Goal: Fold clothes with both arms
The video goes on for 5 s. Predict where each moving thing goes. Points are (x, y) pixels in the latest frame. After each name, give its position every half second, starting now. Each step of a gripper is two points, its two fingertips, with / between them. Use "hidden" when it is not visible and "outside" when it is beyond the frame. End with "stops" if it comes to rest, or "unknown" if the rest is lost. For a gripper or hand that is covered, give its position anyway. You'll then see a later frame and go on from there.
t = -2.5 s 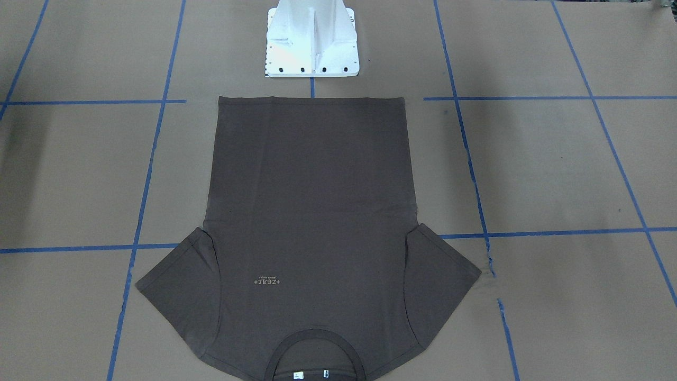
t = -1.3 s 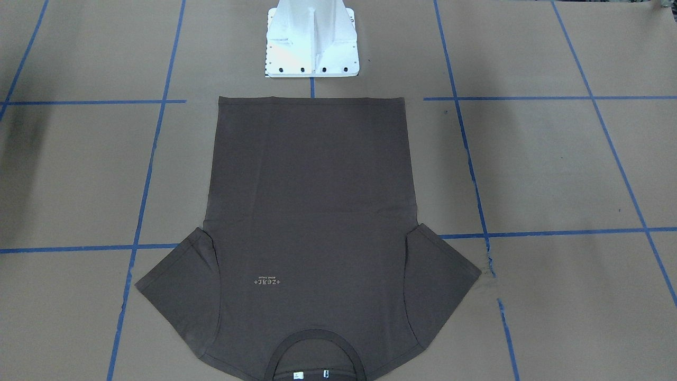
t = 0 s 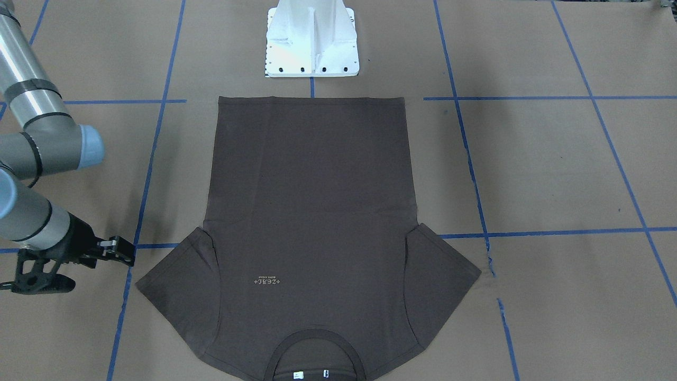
robot's left gripper: outside outside outside outside outside outside outside outside (658, 166)/(624, 154) (540, 215)/(507, 215) (512, 250)/(480, 255)
robot's right gripper: (141, 268)/(106, 269) (155, 283)/(124, 281) (154, 286)/(130, 285) (144, 286)/(143, 286) (164, 284)/(164, 284) (230, 284)/(230, 284) (241, 291)/(240, 291) (249, 297)/(218, 292) (212, 277)/(176, 271) (180, 248)/(144, 245) (177, 242)/(141, 239)

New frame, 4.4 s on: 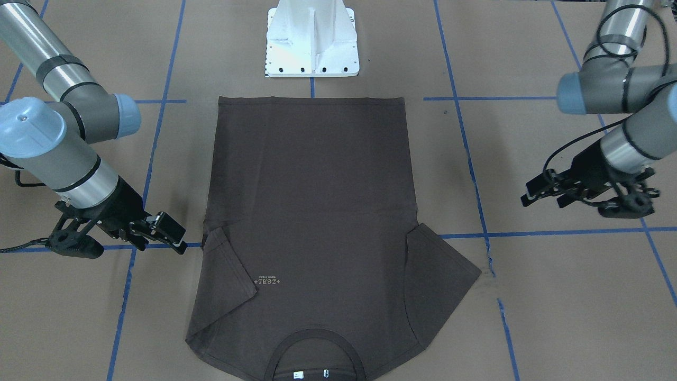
robot's left gripper: (562, 201)/(529, 199) (516, 241)/(484, 246) (499, 259)/(468, 263) (490, 265)/(463, 268) (486, 269)/(465, 271) (473, 272)/(472, 272) (461, 274)/(460, 274) (419, 269)/(418, 270) (397, 279)/(397, 279) (387, 277)/(387, 277) (390, 270)/(368, 272)
robot's right gripper: (184, 253)/(148, 250) (176, 242)/(141, 240) (177, 240)/(142, 238) (177, 240)/(142, 238) (178, 239)/(143, 237) (178, 239)/(143, 237) (178, 240)/(143, 238) (179, 239)/(144, 237) (182, 239)/(146, 237) (182, 239)/(147, 237) (191, 233)/(155, 232)

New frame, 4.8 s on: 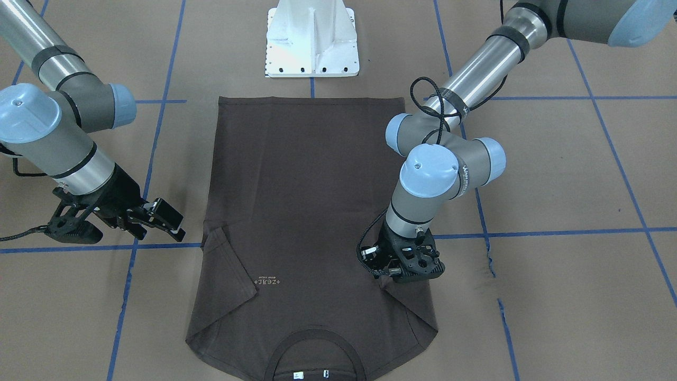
robot's left gripper: (389, 274)/(377, 276) (382, 249)/(357, 251) (379, 201)/(355, 201) (384, 197)/(359, 197) (386, 197)/(361, 197) (389, 196)/(364, 197) (390, 197)/(365, 197) (392, 191)/(366, 192) (403, 133)/(380, 137) (402, 101)/(383, 106) (405, 96)/(386, 102)
robot's right gripper: (182, 239)/(146, 237) (230, 208)/(197, 206) (250, 149)/(221, 143) (239, 113)/(215, 104) (237, 106)/(217, 97) (234, 106)/(216, 98) (226, 105)/(219, 101) (226, 99)/(225, 98) (229, 93)/(229, 93) stops

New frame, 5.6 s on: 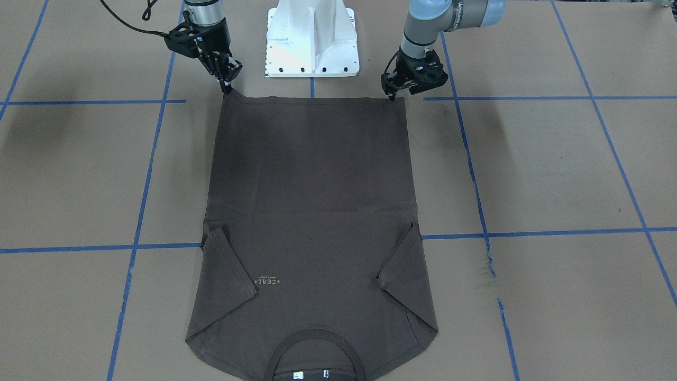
dark brown T-shirt: (312, 243) (312, 243) (312, 243) (312, 243) (312, 228) (313, 210) (313, 206) (313, 224) (314, 236) (316, 244) (317, 252)
robot's left gripper: (410, 94)/(391, 100) (408, 95)/(390, 100) (406, 97)/(391, 102) (404, 99)/(393, 102) (392, 97)/(392, 98) (385, 64)/(385, 64) (385, 44)/(384, 44) (393, 112)/(393, 113) (416, 191)/(416, 191) (435, 255)/(434, 256) (435, 269)/(435, 270)
robot's right gripper: (228, 93)/(227, 93) (228, 93)/(227, 93) (227, 93)/(227, 93) (227, 94)/(226, 93) (227, 93)/(227, 93) (227, 73)/(227, 73) (218, 60)/(218, 60) (226, 121)/(225, 121) (207, 195)/(206, 195) (198, 265)/(197, 264) (197, 283)/(196, 283)

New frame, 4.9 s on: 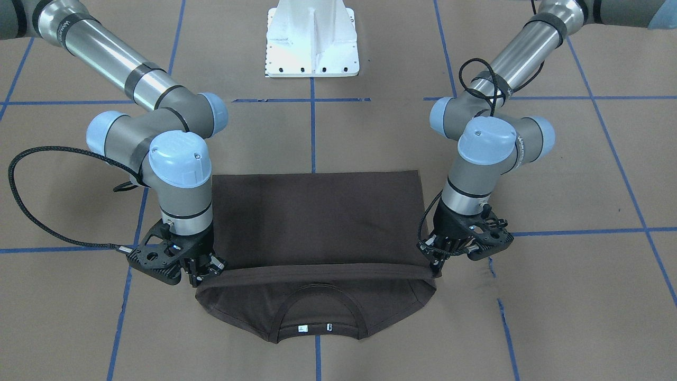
robot's left gripper: (435, 268)/(435, 268) (432, 271)/(430, 271) (440, 264)/(425, 269) (449, 263)/(434, 267) (433, 252)/(417, 256) (424, 246)/(407, 249) (422, 244)/(405, 247) (422, 243)/(405, 246) stops
robot's right gripper: (197, 283)/(196, 282) (203, 285)/(199, 283) (213, 281)/(195, 274) (214, 216)/(194, 210) (222, 190)/(204, 181) (225, 183)/(208, 173) (221, 182)/(205, 173) (215, 180)/(209, 177) (213, 177)/(213, 177) (213, 175)/(213, 175) (213, 162)/(213, 162)

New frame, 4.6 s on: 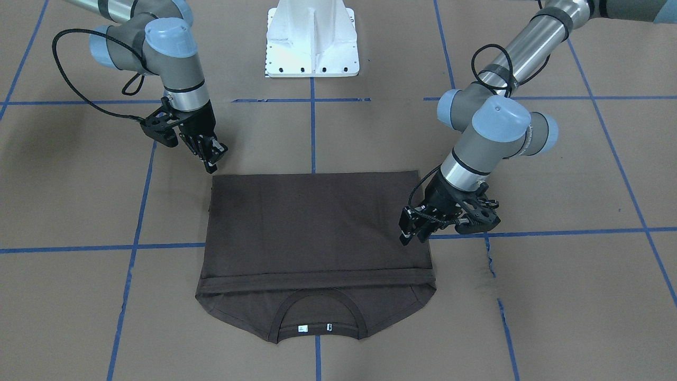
dark brown T-shirt: (317, 252) (317, 252) (317, 252) (317, 252) (317, 252) (317, 252) (313, 244) (300, 222) (287, 201) (276, 180) (267, 159)
robot's left gripper: (420, 241)/(403, 243) (420, 238)/(404, 240) (420, 237)/(404, 239) (424, 237)/(409, 239) (426, 236)/(410, 238) (426, 236)/(410, 238) (426, 237)/(410, 239) (427, 237)/(411, 239) (426, 236)/(409, 238) (421, 232)/(404, 233) (405, 222)/(388, 222)
robot's right gripper: (213, 172)/(213, 172) (213, 160)/(212, 159) (217, 163)/(203, 155) (216, 170)/(202, 161) (224, 186)/(210, 176) (221, 189)/(207, 179) (221, 187)/(209, 178) (219, 180)/(219, 179) (217, 144)/(216, 144) (212, 69)/(211, 69) (218, 35)/(209, 31)

